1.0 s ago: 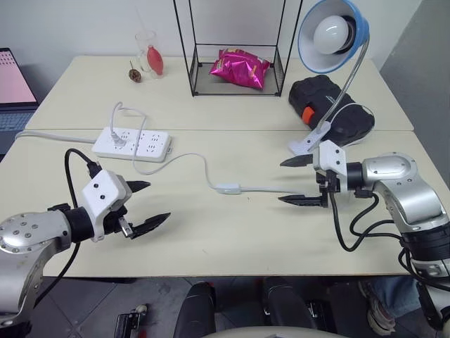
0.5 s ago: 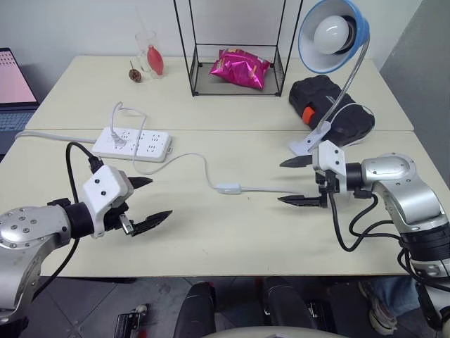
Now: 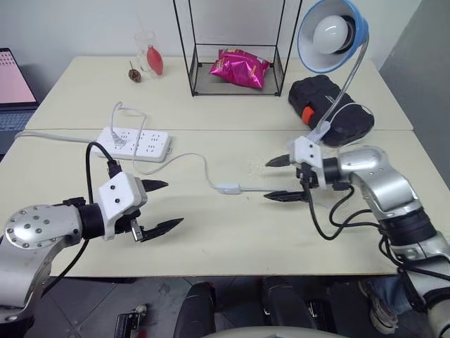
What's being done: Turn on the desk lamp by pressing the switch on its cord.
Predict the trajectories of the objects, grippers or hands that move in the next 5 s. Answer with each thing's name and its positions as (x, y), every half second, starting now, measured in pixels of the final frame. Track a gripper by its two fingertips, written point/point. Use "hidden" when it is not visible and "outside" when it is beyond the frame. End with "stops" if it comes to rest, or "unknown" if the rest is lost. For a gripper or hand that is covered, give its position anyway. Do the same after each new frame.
white inline cord switch: (229, 189) (229, 189) (229, 189) (228, 188) (224, 189) (218, 189) (218, 190) (218, 190) (219, 191) (219, 191) (219, 196)
left gripper: (169, 184)/(184, 218) (172, 186)/(186, 221) (172, 189)/(185, 225) (172, 189)/(184, 224) (185, 180)/(197, 215) (207, 171)/(216, 206) (210, 174)/(218, 205) (210, 176)/(217, 202) (210, 177)/(217, 200) (212, 187)/(217, 197) (217, 186)/(220, 205)
right gripper: (265, 165)/(263, 196) (243, 173)/(240, 201) (236, 177)/(232, 201) (234, 183)/(232, 194) (230, 184)/(228, 192) (223, 185)/(222, 194) (223, 186)/(222, 194) (223, 186)/(223, 195) (224, 187)/(223, 195) (224, 187)/(223, 195) (224, 191)/(224, 201)

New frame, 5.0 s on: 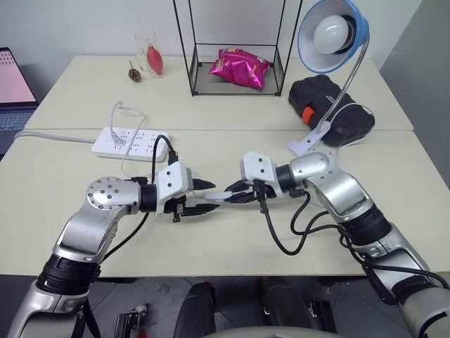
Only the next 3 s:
white inline cord switch: (219, 196) (219, 197) (220, 198) (219, 197) (219, 189) (217, 186) (217, 186)
left gripper: (217, 186)/(220, 205) (218, 192)/(220, 204) (219, 195)/(221, 204) (218, 188)/(221, 207) (178, 189)/(186, 212) (174, 191)/(184, 213) (156, 182)/(170, 201)
right gripper: (224, 191)/(224, 201) (225, 191)/(224, 201) (225, 192)/(225, 201) (224, 192)/(223, 201) (224, 185)/(223, 194) (222, 180)/(222, 194) (259, 163)/(261, 198)

